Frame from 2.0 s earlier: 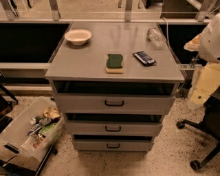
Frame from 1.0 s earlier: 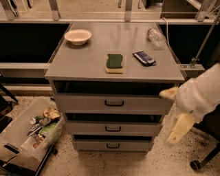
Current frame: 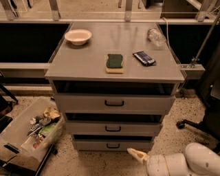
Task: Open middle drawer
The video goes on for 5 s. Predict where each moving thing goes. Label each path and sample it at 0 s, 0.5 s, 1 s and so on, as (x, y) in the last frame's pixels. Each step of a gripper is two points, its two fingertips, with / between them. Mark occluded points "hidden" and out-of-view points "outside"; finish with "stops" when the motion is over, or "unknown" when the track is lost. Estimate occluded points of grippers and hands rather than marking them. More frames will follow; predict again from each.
robot gripper: (128, 150)/(136, 175) (127, 151)/(135, 175) (132, 149)/(135, 175) (138, 146)/(134, 175) (138, 142)/(132, 175) (142, 133)/(134, 170) (143, 130)/(134, 168) (141, 131)/(132, 164) (140, 129)/(127, 158) (139, 128)/(125, 156) (138, 126)/(124, 154)

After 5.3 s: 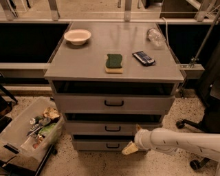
robot gripper: (137, 125)/(123, 153) (136, 120)/(123, 147) (135, 115)/(122, 141) (135, 115)/(122, 141) (136, 115)/(123, 142) (136, 115)/(122, 142) (136, 115)/(121, 142) (134, 117)/(118, 146) (132, 118)/(118, 145) (131, 118)/(118, 141) (130, 119)/(122, 133)

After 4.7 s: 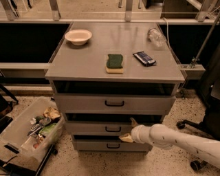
gray drawer with black handle: (113, 126) (113, 126) (113, 126) (113, 127) (113, 128) (113, 129) (113, 130) (113, 131) (113, 133) (113, 135) (113, 136)
robot gripper: (131, 118)/(119, 137) (130, 119)/(122, 133) (131, 119)/(123, 132) (130, 119)/(124, 131) (129, 121)/(124, 130) (127, 124)/(124, 132) (127, 126)/(124, 134) (127, 128)/(124, 136) (127, 131)/(124, 138) (127, 134)/(125, 141) (128, 136)/(125, 143)

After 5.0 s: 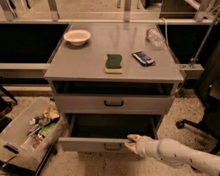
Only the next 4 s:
robot gripper: (128, 136)/(125, 143) (129, 143)/(126, 148) (130, 149)/(128, 153) (129, 159)/(128, 161) (126, 174)/(124, 175) outside outside outside outside

